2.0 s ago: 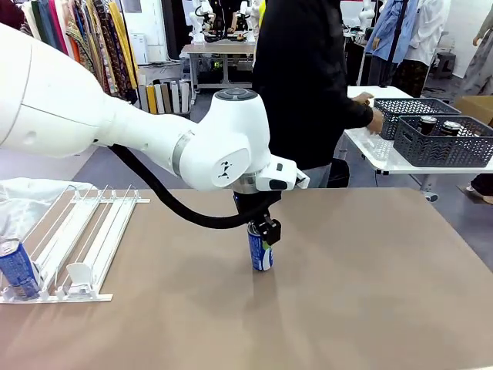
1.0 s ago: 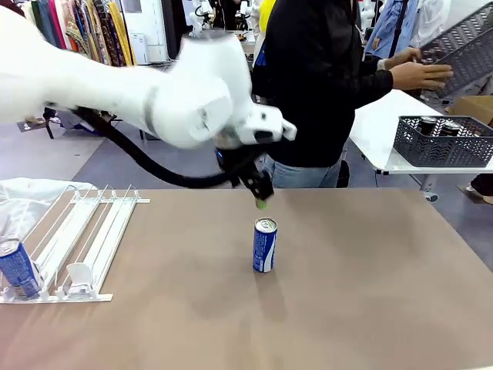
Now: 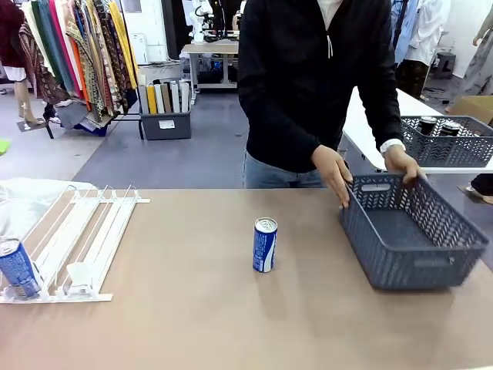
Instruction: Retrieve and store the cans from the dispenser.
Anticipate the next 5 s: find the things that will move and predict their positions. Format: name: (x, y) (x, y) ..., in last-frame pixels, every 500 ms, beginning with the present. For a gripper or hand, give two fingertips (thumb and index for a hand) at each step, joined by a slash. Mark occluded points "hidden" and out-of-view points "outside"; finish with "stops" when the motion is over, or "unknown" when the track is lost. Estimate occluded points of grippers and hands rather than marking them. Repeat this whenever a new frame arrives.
blue drink can: (264, 245) (264, 245) (264, 245) (264, 245) (264, 245) (264, 245) (264, 245) (327, 226) (404, 211) (406, 220) (406, 220)
gray plastic basket: (410, 230) (412, 242) stops
hand on the left: (351, 180)/(348, 201) (349, 182)/(346, 208) (248, 187)/(243, 197) outside (227, 187)/(222, 197) (252, 185)/(240, 201) (280, 218)/(258, 234) (339, 204)/(336, 220) (414, 190)/(424, 204) (385, 199)/(392, 212) (306, 194)/(307, 206)
hand on the right: (405, 182)/(423, 180) (403, 180)/(423, 183) (314, 186)/(321, 189) (307, 188)/(314, 195) (308, 188)/(315, 195) (315, 188)/(322, 195) (327, 187)/(334, 194) (337, 186)/(343, 192) (341, 185)/(347, 190) outside outside
robot's left gripper: outside outside outside (5, 174)/outside outside (4, 212)/outside (7, 232)/outside (18, 248)/outside (34, 260)/outside (34, 264)/outside (27, 266)/(0, 267)

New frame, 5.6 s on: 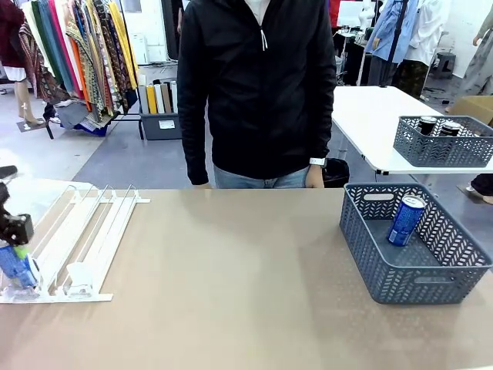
blue drink can: (15, 261) hidden hidden hidden (194, 195) (250, 233) (248, 247) (250, 247) (252, 247) (256, 245) (267, 238)
hand on the left: (210, 188)/(206, 197) (210, 188)/(205, 197) (212, 187)/(208, 196) (226, 187)/(222, 196) (237, 187)/(233, 196) outside outside outside outside (266, 183)/(260, 194) (276, 214)/(266, 236)
hand on the right: (307, 187)/(315, 192) (306, 187)/(314, 192) (307, 187)/(315, 192) (315, 187)/(323, 191) (324, 187)/(332, 190) (332, 187)/(339, 191) (332, 187)/(338, 193) (326, 187)/(333, 193) stops
robot's left gripper: (22, 258)/outside outside outside outside (213, 194)/(193, 187) (257, 237)/(240, 228) (254, 249)/(238, 238) (259, 245)/(237, 231) (247, 198)/(216, 185) (131, 137)/(103, 151) (12, 148)/outside

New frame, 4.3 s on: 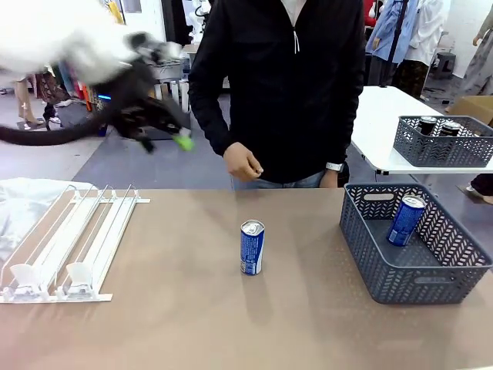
blue drink can: (406, 220) (406, 220) (406, 220) (406, 220) (406, 220) (406, 220) (406, 220) (406, 220) (406, 220) (387, 193) (414, 107)
blue drink can: (252, 247) (263, 241) (352, 201) (378, 211) (377, 223) (377, 223) (377, 223) (377, 223) (377, 223) (365, 196) (400, 111)
gray plastic basket: (412, 242) (412, 242) (412, 242) (412, 242) (412, 242) (412, 242) (412, 242) (412, 242) (412, 242) (391, 209) (425, 115)
hand on the left: (262, 171)/(258, 177) (272, 202)/(264, 219) (358, 177)/(362, 193) (384, 186)/(392, 198) (316, 177)/(315, 187) (236, 185)/(231, 193) outside (260, 178)/(256, 184) (339, 194)/(337, 218) (340, 173)/(347, 199) (397, 99)/(411, 114)
hand on the right: (320, 187)/(329, 193) (323, 187)/(331, 192) (326, 187)/(333, 191) (325, 187)/(332, 192) (323, 187)/(331, 193) (312, 187)/(321, 193) (312, 187)/(320, 193) (332, 181)/(327, 187) (407, 199)/(419, 201) (386, 173)/(400, 171) (392, 95)/(407, 89)
robot's left gripper: (189, 155)/(157, 155) (47, 138)/(25, 167) (14, 150)/outside (19, 147)/outside stops

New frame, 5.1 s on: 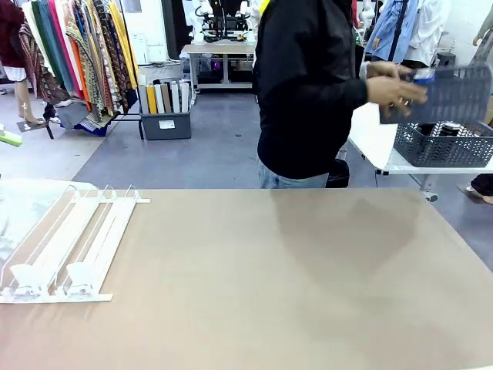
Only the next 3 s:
blue drink can: (421, 87) (412, 98) (402, 108) (396, 115) stops
blue drink can: (409, 92) (407, 102) (405, 112) (404, 119) stops
gray plastic basket: (435, 94) (427, 104) (419, 114) (414, 120) stops
hand on the left: (412, 82)/(427, 94) (396, 99)/(405, 109) (380, 116)/(383, 125) (347, 135)/(346, 143) (289, 157)/(286, 166) (230, 179)/(226, 188) (211, 189)/(206, 198)
hand on the right: (395, 78)/(411, 71) (384, 89)/(400, 82) (373, 99)/(389, 94) (358, 117)/(372, 114) (335, 146)/(347, 146) (313, 174)/(321, 178) (305, 187)/(313, 192)

